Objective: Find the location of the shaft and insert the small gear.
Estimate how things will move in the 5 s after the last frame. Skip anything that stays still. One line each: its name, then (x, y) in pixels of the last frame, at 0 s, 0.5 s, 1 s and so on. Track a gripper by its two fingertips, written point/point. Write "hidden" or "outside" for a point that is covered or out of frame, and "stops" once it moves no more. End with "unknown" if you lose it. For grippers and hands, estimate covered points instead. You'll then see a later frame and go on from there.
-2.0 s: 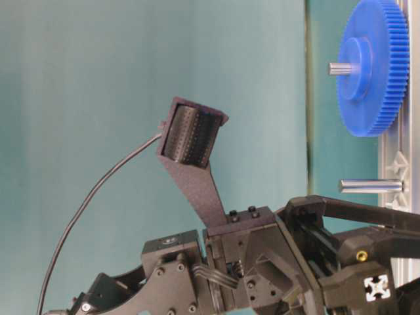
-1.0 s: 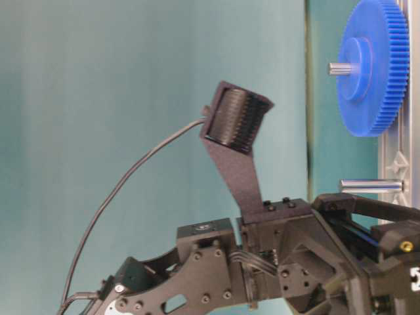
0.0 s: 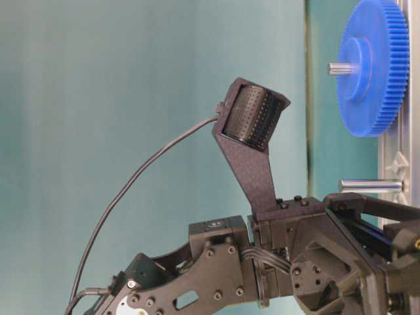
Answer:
small blue gear: hidden hidden hidden hidden (399, 256) (313, 243) (269, 231) (225, 218) (227, 207) (263, 195) (297, 185)
black robot gripper: outside outside outside outside outside (304, 254)/(294, 231) (260, 242)/(254, 221) (217, 229)/(214, 210) (220, 216)/(218, 199) (257, 204)/(254, 188) (294, 192)/(289, 178)

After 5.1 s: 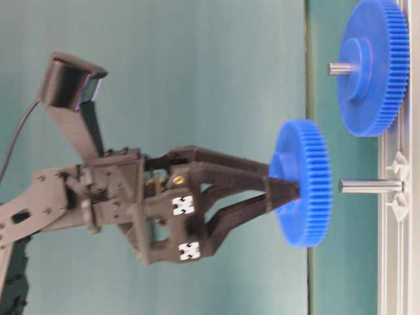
small blue gear: (302, 183) (328, 183) (339, 184) (339, 186) (338, 187) (338, 187) (345, 187) (358, 187) (369, 187) stops
black robot gripper: (299, 190)/(294, 177) (325, 189)/(319, 177) (338, 189)/(331, 178) (338, 192)/(331, 181) (337, 193)/(331, 182) (337, 192)/(331, 182) (320, 190)/(312, 180) (289, 186)/(279, 177) (264, 184)/(251, 175) (263, 186)/(250, 178) (261, 189)/(249, 180)

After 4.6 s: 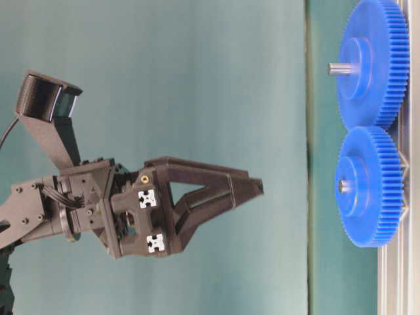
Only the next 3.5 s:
black robot gripper: (263, 187)/(250, 179) (261, 190)/(249, 180) (258, 192)/(247, 182) (257, 192)/(246, 183) (256, 191)/(245, 182) (255, 189)/(244, 181) (259, 189)/(248, 181) (262, 190)/(250, 181)

